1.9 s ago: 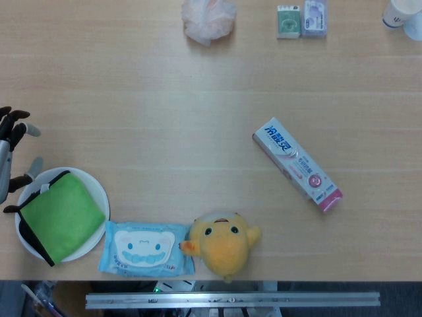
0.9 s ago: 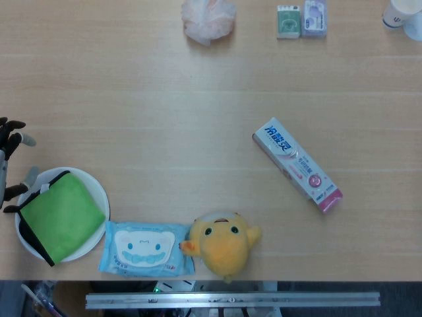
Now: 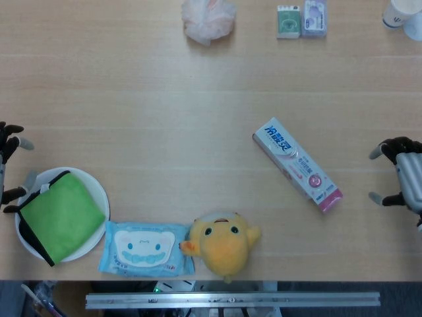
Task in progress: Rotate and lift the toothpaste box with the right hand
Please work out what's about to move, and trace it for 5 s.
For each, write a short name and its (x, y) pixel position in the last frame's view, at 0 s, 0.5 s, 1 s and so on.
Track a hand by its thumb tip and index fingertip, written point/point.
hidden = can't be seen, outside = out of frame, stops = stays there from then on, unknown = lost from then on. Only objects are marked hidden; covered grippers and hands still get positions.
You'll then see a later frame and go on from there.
white and pink toothpaste box: (297, 165) (297, 165) (297, 165) (297, 165) (297, 165) (297, 165) (297, 165) (299, 163) (302, 160) stops
left robot hand: (34, 171)/(33, 148) (35, 174)/(34, 151) (36, 176)/(34, 154) (36, 179)/(33, 157) (37, 180)/(34, 158) (36, 181)/(33, 160) (35, 182)/(32, 160) (35, 183)/(32, 161) (38, 184)/(35, 161) (36, 184)/(34, 162) (35, 185)/(32, 164)
right robot hand: (370, 194)/(370, 158) (355, 195)/(357, 159) (342, 194)/(346, 160) (330, 196)/(338, 161) (315, 191)/(324, 156) (288, 182)/(292, 146) (286, 187)/(288, 152) (301, 185)/(304, 149) (323, 172)/(332, 136) (308, 177)/(312, 141) (307, 177)/(313, 141)

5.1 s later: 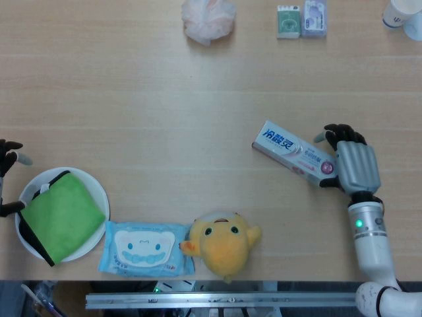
white and pink toothpaste box: (305, 158) (309, 149) (310, 148) (310, 148) (310, 150) (309, 154) (309, 141) (311, 119) (316, 109) (317, 113) (325, 122)
right robot hand: (309, 176)/(315, 141) (328, 166)/(337, 131) (313, 164)/(316, 129) (298, 164)/(298, 130) (293, 164)/(294, 131) (294, 162)/(297, 128) (295, 149)/(301, 114) (298, 127)/(311, 89) (301, 118)/(318, 79) (303, 123)/(319, 78) (310, 141)/(324, 76)

